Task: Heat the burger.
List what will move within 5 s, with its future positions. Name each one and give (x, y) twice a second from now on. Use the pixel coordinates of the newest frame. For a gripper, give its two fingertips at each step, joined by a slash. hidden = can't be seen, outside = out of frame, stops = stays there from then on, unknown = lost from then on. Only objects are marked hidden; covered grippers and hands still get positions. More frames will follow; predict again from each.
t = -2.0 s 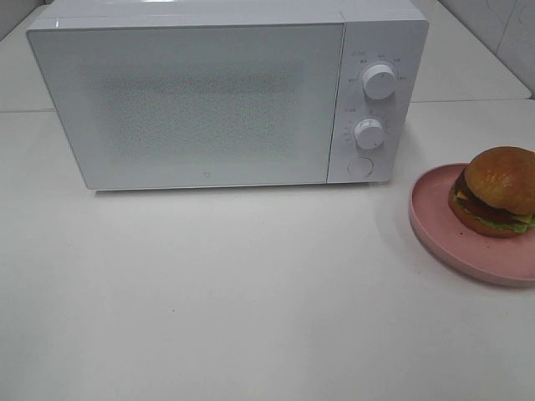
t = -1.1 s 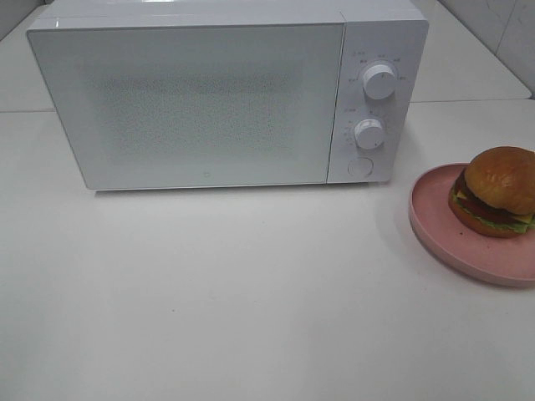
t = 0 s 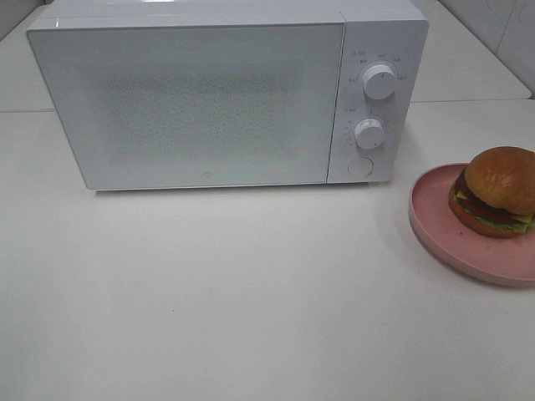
right gripper: outside outside outside outside (353, 170)/(354, 160) (359, 183)/(360, 177) (355, 183)/(354, 178) (359, 164)/(359, 159) (366, 164)/(365, 159) (361, 169)/(360, 164) (357, 170)/(356, 165)

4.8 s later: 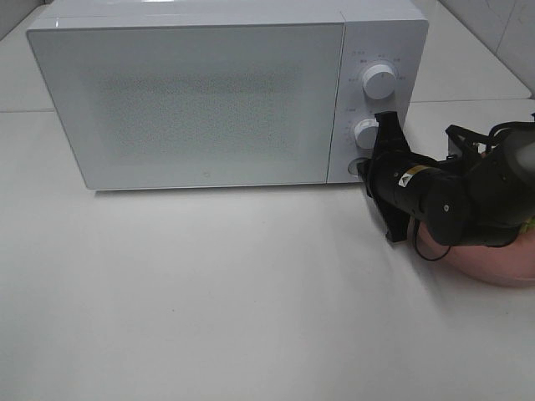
white microwave door: (192, 106) (192, 106) (192, 106) (192, 106) (188, 126) (153, 170) (122, 199) (114, 206) stops
right gripper: (359, 170)/(358, 165) (353, 170)/(353, 165) (350, 170)/(350, 165) (349, 170)/(349, 165) (349, 170)/(349, 165) (354, 161)/(353, 156) (346, 160)/(347, 154) (320, 193)/(321, 179) (328, 220)/(330, 203) (362, 232)/(368, 216) (380, 241)/(409, 221)

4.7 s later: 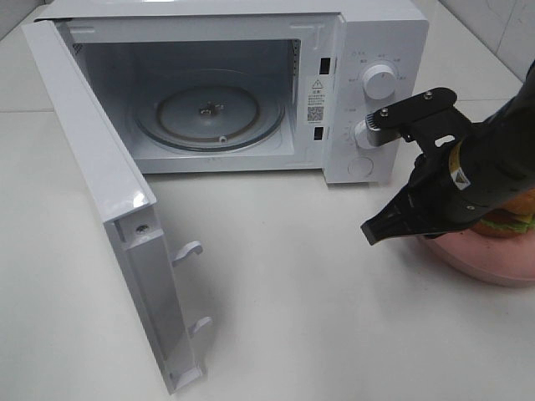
pink plate: (489, 225) (489, 225) (489, 225) (489, 225) (489, 226) (488, 228) (487, 238) (460, 240) (408, 227) (353, 228) (305, 211)
burger: (497, 192) (497, 192) (497, 192) (497, 192) (497, 193) (498, 196) (498, 206) (466, 205) (400, 190) (329, 195) (283, 173)
right gripper: (372, 239)/(390, 221) (386, 242)/(421, 221) (400, 246)/(453, 221) (398, 265)/(453, 239) (410, 266)/(439, 248) (421, 258)/(432, 248) (431, 271)/(438, 261) (430, 284)/(435, 273) (415, 275)/(418, 260) (398, 255)/(397, 239) (362, 234)/(361, 217)

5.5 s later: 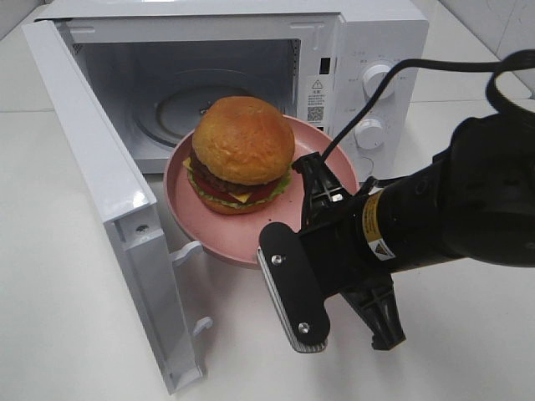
pink plate: (262, 191) (250, 163) (235, 157) (219, 142) (216, 121) (218, 119) (220, 121) stops
burger: (240, 155) (230, 132) (215, 131) (204, 116) (208, 91) (211, 89) (214, 92) stops
right gripper: (318, 209)/(318, 192) (301, 177)/(300, 162) (283, 167)/(281, 153) (265, 147)/(263, 134) (244, 144)/(245, 131) (231, 149)/(237, 134) (221, 156)/(231, 138) (203, 159)/(237, 138) (202, 176)/(258, 154) (266, 187)/(325, 164) (438, 159)/(506, 152)

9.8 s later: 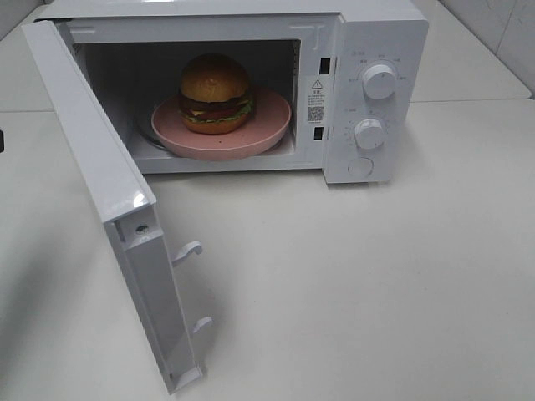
white microwave door: (114, 206) (114, 206) (116, 204) (167, 160) (191, 123) (192, 113) (192, 107) stops
left gripper: (3, 146)/(2, 136) (45, 155)/(45, 145) (63, 148)/(64, 138) (102, 141)/(104, 132) (166, 134)/(169, 124) (246, 134)/(249, 124) (307, 123)/(311, 114) (334, 107)/(339, 97) (341, 132)/(347, 122) (303, 173)/(305, 145) (251, 199)/(246, 147)

